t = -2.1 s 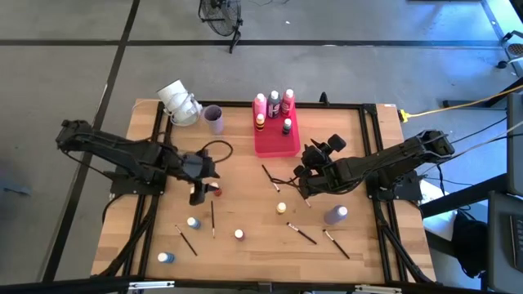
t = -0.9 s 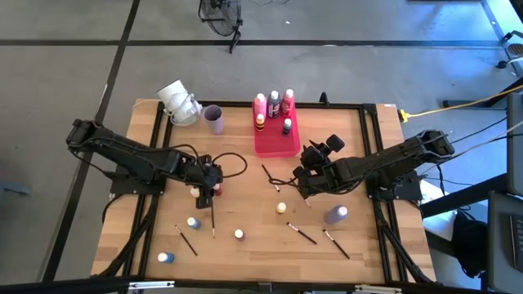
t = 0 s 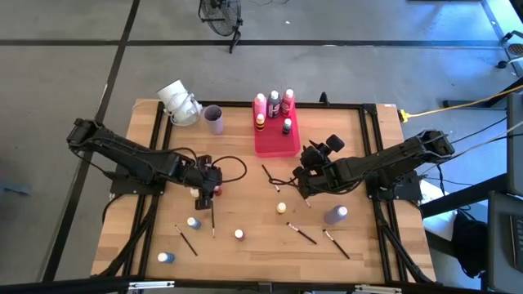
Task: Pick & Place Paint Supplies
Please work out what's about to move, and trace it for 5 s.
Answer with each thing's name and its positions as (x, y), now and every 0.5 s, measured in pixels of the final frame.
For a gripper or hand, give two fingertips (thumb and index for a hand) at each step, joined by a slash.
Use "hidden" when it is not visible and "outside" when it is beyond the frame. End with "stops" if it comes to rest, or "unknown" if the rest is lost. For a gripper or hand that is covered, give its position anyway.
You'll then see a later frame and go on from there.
small red paint bottle: (216, 189) (216, 189) (216, 189) (216, 189) hidden hidden hidden (247, 135) (257, 129) (260, 130) (261, 129)
robot's left gripper: (218, 182)/(218, 192) (218, 181)/(219, 192) (215, 181)/(216, 191) (216, 182)/(217, 192) (216, 184)/(216, 194) (216, 184)/(217, 192) (221, 173)/(222, 181) (236, 140)/(236, 148) (256, 123)/(256, 131) (261, 124)/(261, 131) (262, 124)/(262, 131)

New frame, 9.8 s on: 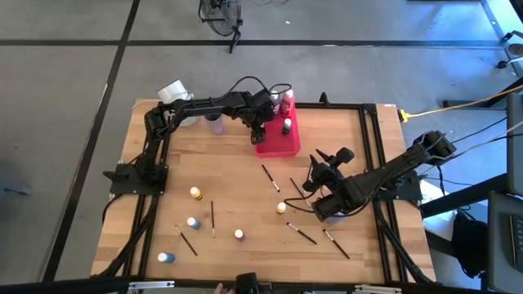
human hand: (232, 289)/(221, 283) (235, 288)/(225, 283) (239, 289)/(230, 283) (244, 292)/(240, 289) outside outside outside outside outside outside outside
robot's left gripper: (262, 124)/(264, 133) (263, 123)/(265, 132) (266, 121)/(266, 131) (274, 121)/(273, 131) (273, 130)/(273, 141) (255, 148)/(256, 160) (252, 148)/(254, 160) (251, 150)/(252, 162) (240, 142)/(242, 155) stops
robot's right gripper: (311, 155)/(316, 150) (311, 155)/(316, 150) (311, 154)/(316, 149) (311, 154)/(317, 149) (316, 153)/(321, 147) (316, 153)/(321, 148) (318, 168)/(322, 162) (333, 174)/(337, 169) (332, 171)/(337, 166) (328, 184)/(331, 177) (312, 202)/(314, 195)

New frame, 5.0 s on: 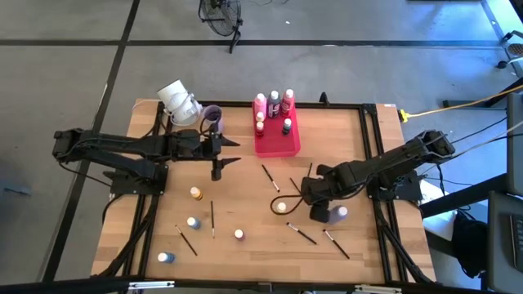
robot's right gripper: (312, 202)/(314, 195) (308, 199)/(309, 192) (305, 202)/(306, 194) (303, 207)/(304, 201) (306, 215)/(307, 208) (308, 212)/(309, 205) stops

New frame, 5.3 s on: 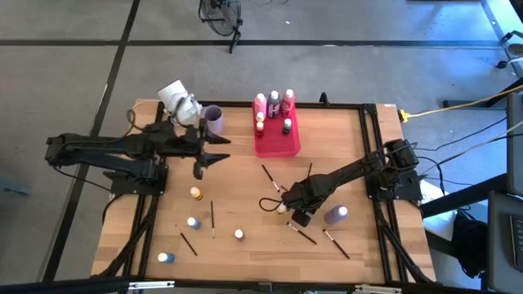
black paintbrush: hidden hidden (300, 184) (281, 186) (257, 188) (248, 163) (245, 172) (246, 175) (244, 174) (241, 179) (242, 178)
black paintbrush: (308, 179) (308, 179) (319, 165) (327, 154) (333, 145) hidden (334, 145) (332, 148) stops
robot's left gripper: (230, 142)/(229, 154) (196, 138)/(191, 152) (195, 142)/(190, 156) (206, 146)/(204, 159) (219, 163)/(216, 175) (225, 157)/(226, 165) (236, 161)/(236, 167) stops
robot's right gripper: (311, 206)/(311, 205) (311, 204)/(311, 204) (317, 196)/(317, 196) (310, 178)/(310, 178) (276, 198)/(276, 198) (263, 177)/(263, 177) (251, 178)/(251, 178) (251, 181)/(251, 181) (250, 180)/(250, 180) (248, 187)/(248, 187) (249, 185)/(249, 185)

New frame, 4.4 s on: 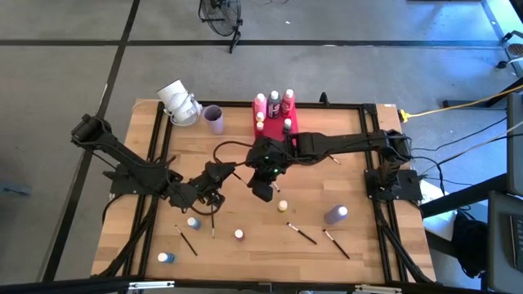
black paintbrush: (241, 180) (242, 179) (242, 178) (237, 171) (217, 143) (213, 131) (208, 119) (205, 112) (206, 113) (208, 112) (210, 110)
robot's left gripper: (237, 164)/(235, 168) (236, 165)/(236, 168) (236, 166)/(235, 167) (234, 165)/(234, 166) (224, 142)/(224, 143) (209, 117)/(210, 117) (208, 112)/(208, 112) (204, 104)/(205, 104) (209, 104)/(210, 105) (213, 102)/(213, 102) (213, 102)/(214, 102)
robot's right gripper: (248, 187)/(248, 187) (249, 185)/(249, 185) (249, 185)/(249, 185) (249, 180)/(250, 176) (259, 182)/(261, 172) (265, 181)/(267, 171) (262, 184)/(263, 175) (261, 185)/(262, 176) (258, 185)/(259, 175) stops

